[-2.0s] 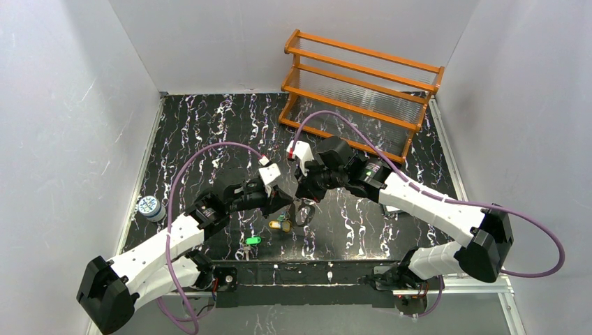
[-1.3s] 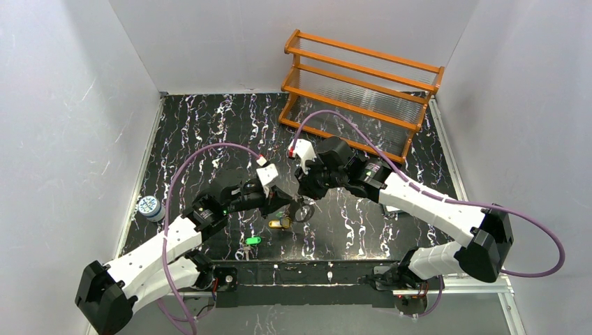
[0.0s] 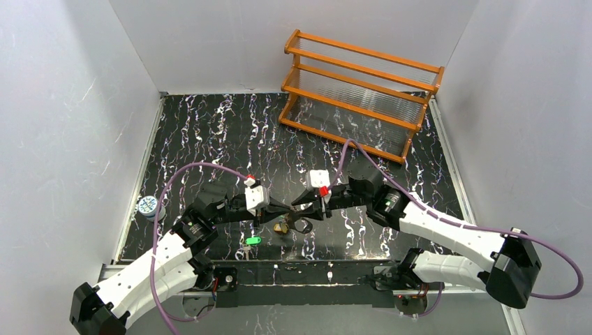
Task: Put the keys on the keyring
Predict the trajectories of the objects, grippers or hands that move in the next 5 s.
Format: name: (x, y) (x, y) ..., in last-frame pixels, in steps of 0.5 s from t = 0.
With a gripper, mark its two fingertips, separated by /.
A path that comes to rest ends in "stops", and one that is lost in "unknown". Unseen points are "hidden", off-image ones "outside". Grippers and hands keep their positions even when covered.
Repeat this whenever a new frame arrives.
key with blue tag: hidden hidden hidden (293, 206) (293, 205) hidden hidden (298, 215) (295, 221) (296, 222) (302, 218)
robot's left gripper: (291, 209)/(291, 210) (290, 205)/(291, 212) (285, 196)/(289, 207) (291, 201)/(293, 209) (294, 202)/(295, 208) (296, 207)/(296, 209) (293, 206)/(293, 208) (290, 205)/(290, 206) (291, 206)/(291, 207) (290, 206)/(291, 208) (287, 197)/(292, 208)
robot's right gripper: (292, 213)/(291, 204) (291, 206)/(291, 206) (291, 198)/(291, 198) (294, 205)/(294, 205) (294, 206)/(294, 206) (294, 207)/(294, 207) (292, 208)/(294, 195) (301, 207)/(301, 195) (294, 209)/(293, 200) (293, 204)/(293, 204) (293, 197)/(293, 197)

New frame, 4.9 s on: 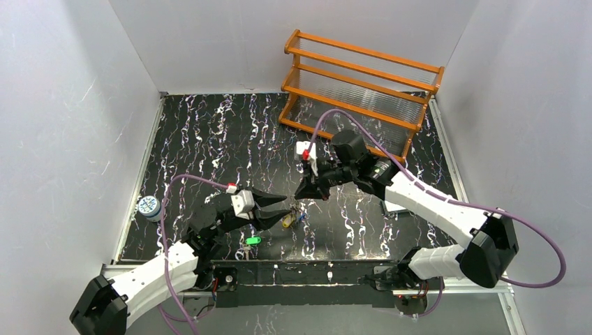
key with blue tag: (302, 217) (304, 218) (305, 218) (305, 218) (299, 218) (296, 230) (298, 227) (293, 227) (298, 222) (302, 217) (306, 220)
robot's left gripper: (287, 198)/(291, 209) (286, 194)/(290, 204) (291, 205)/(293, 211) (294, 207)/(295, 209) (290, 202)/(291, 203) (291, 202)/(291, 204) (291, 203)/(292, 205) (292, 204)/(292, 205) (288, 197)/(291, 209) (289, 193)/(293, 203) (293, 202)/(294, 208)
robot's right gripper: (294, 197)/(294, 197) (295, 209)/(295, 209) (294, 210)/(294, 210) (294, 209)/(294, 207) (297, 195)/(299, 180) (300, 206)/(298, 193) (297, 206)/(294, 197) (294, 203)/(294, 202) (296, 200)/(296, 200) (294, 200)/(294, 200) (296, 205)/(296, 205)

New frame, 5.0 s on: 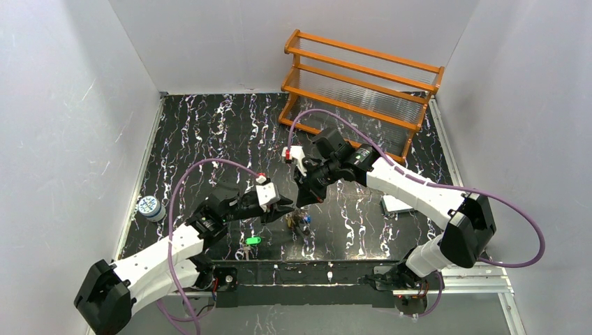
large metal keyring: (297, 222) (295, 221) (293, 222) (294, 219) (290, 217) (292, 219) (291, 218) (285, 210) (287, 225) (292, 240) (295, 241)
key with yellow tag: (291, 221) (292, 220) (288, 222) (291, 224) (290, 228) (290, 229) (290, 228) (286, 222) (300, 225) (308, 247) (308, 249)
key with blue tag: (306, 220) (306, 220) (303, 219) (301, 221) (297, 224) (299, 224) (299, 223) (294, 220) (286, 220) hidden hidden
robot's left gripper: (293, 203)/(295, 208) (296, 204)/(296, 205) (293, 205)/(293, 207) (290, 202)/(291, 203) (290, 202)/(291, 203) (292, 208)/(293, 209) (292, 206)/(292, 208) (284, 194)/(284, 196) (298, 209)/(299, 210) (306, 221)/(306, 233) (299, 219)/(302, 232)
robot's right gripper: (296, 205)/(296, 205) (295, 206)/(296, 203) (295, 212)/(296, 207) (298, 214)/(299, 205) (302, 209)/(304, 195) (296, 209)/(296, 203) (296, 218)/(295, 210) (302, 214)/(304, 195) (309, 208)/(316, 189) (312, 205)/(324, 187) (316, 204)/(333, 188)

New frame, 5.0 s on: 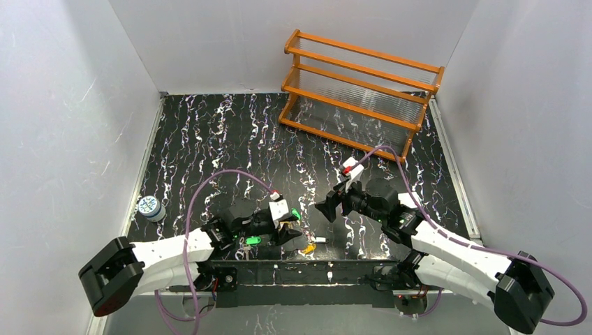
robot's left gripper: (298, 220)/(302, 232) (303, 230)/(305, 239) (297, 227)/(300, 234) (296, 225)/(298, 230) (298, 233)/(299, 236) (299, 240)/(302, 245) (302, 236)/(305, 241) (308, 235)/(310, 241) (307, 234)/(307, 235) (296, 230)/(296, 231) (293, 230)/(297, 237)
robot's right gripper: (316, 204)/(333, 188) (311, 214)/(326, 209) (306, 231)/(315, 231) (303, 233)/(308, 234) (302, 229)/(306, 229) (307, 224)/(311, 225) (308, 231)/(309, 231) (308, 231)/(308, 231) (309, 231)/(309, 231) (308, 228)/(310, 228) (308, 226)/(313, 225)

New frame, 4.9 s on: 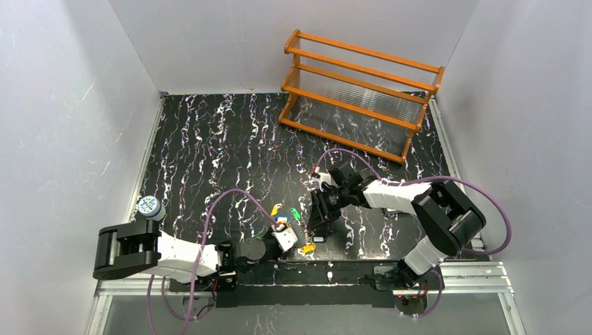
robot's left gripper: (293, 230)/(297, 236) (299, 229)/(303, 237) (299, 228)/(302, 236) (300, 234)/(303, 242) (301, 232)/(304, 241) (300, 231)/(303, 238) (303, 231)/(306, 239) (310, 227)/(314, 236) (303, 228)/(304, 229) (288, 221)/(294, 230) (288, 225)/(294, 236)

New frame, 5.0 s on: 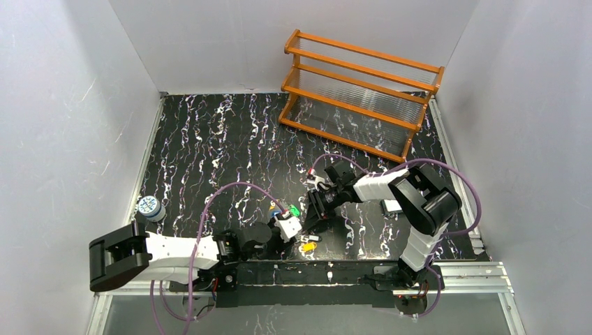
large metal keyring: (290, 234) (284, 226) (282, 223) (284, 224) (287, 229) (290, 237) (291, 232) (295, 223) (298, 213) (300, 208) (301, 208)
key with yellow tag: (308, 246) (310, 246) (308, 242) (307, 240) (307, 240) (311, 245) (309, 243) (305, 239) (300, 234) stops
key with blue tag: (277, 214) hidden hidden hidden hidden (286, 215) (288, 212) (292, 206) (297, 201) stops
second key with yellow tag: (273, 207) hidden hidden hidden hidden hidden hidden hidden (300, 205) stops
robot's left gripper: (288, 225)/(294, 235) (290, 223)/(295, 234) (290, 221)/(295, 232) (295, 221)/(299, 229) (297, 222)/(298, 224) (293, 219)/(293, 221) (268, 213)/(286, 223) (271, 220)/(279, 219) (296, 191)/(298, 191) (289, 186)/(300, 189) (279, 199)/(290, 203)
robot's right gripper: (303, 228)/(307, 229) (301, 229)/(301, 229) (300, 223)/(300, 223) (300, 220)/(300, 220) (298, 220)/(298, 220) (296, 217)/(298, 217) (303, 220)/(311, 219) (311, 234)/(314, 234) (308, 248)/(309, 248) (312, 220)/(316, 219) (319, 216)/(323, 217)

